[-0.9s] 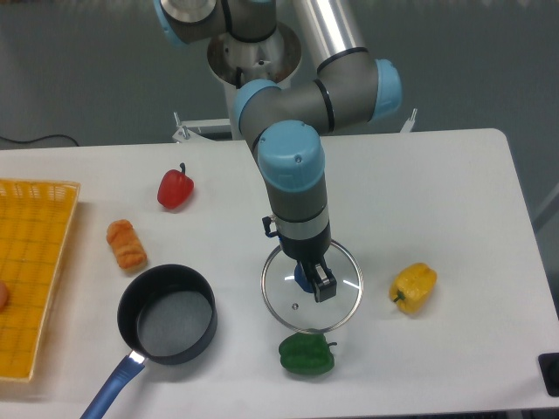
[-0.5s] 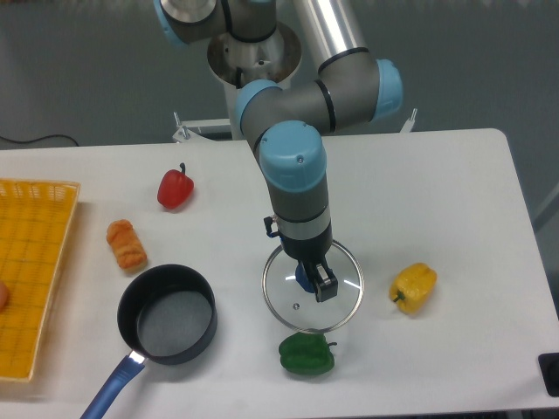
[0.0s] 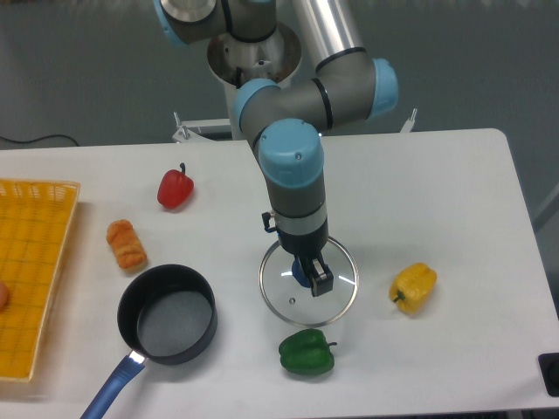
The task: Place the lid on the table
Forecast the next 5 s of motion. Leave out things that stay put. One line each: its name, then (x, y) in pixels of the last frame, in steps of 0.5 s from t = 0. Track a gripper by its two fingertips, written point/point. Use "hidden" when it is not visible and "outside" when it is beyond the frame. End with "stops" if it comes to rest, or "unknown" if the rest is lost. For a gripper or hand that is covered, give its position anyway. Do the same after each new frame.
glass lid with blue knob: (308, 281) (298, 258) (294, 254) (289, 247) (282, 234) (274, 221) (277, 227) (281, 246) (279, 256) (276, 263) (273, 266)
gripper: (317, 293)/(304, 268) (306, 268)/(293, 244) (301, 262)/(289, 239) (298, 261)/(286, 239) (289, 248)/(277, 227) (280, 228)/(269, 207) (282, 236)/(272, 214) (288, 255)/(277, 234) (287, 268)/(277, 247) (282, 274)/(273, 252) (277, 276)/(269, 254)

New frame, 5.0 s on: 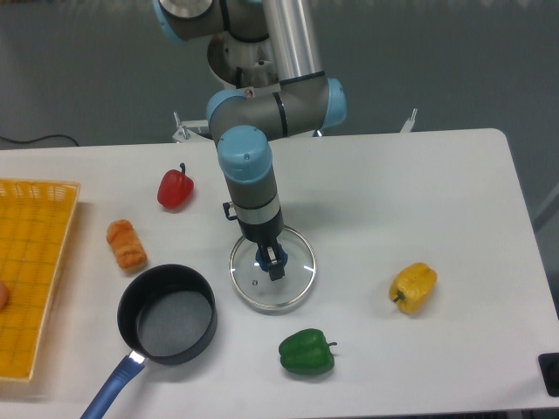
glass lid with blue knob: (273, 266) (270, 269) (267, 272) (267, 275) stops
gripper: (277, 276)/(269, 254) (274, 279)/(267, 257) (271, 282)/(264, 259) (271, 286)/(264, 264) (271, 287)/(265, 264) (272, 288)/(266, 263) (273, 289)/(265, 262) (274, 291)/(264, 255) (282, 274)/(270, 239) (293, 263)/(272, 228) (307, 246)/(281, 205)

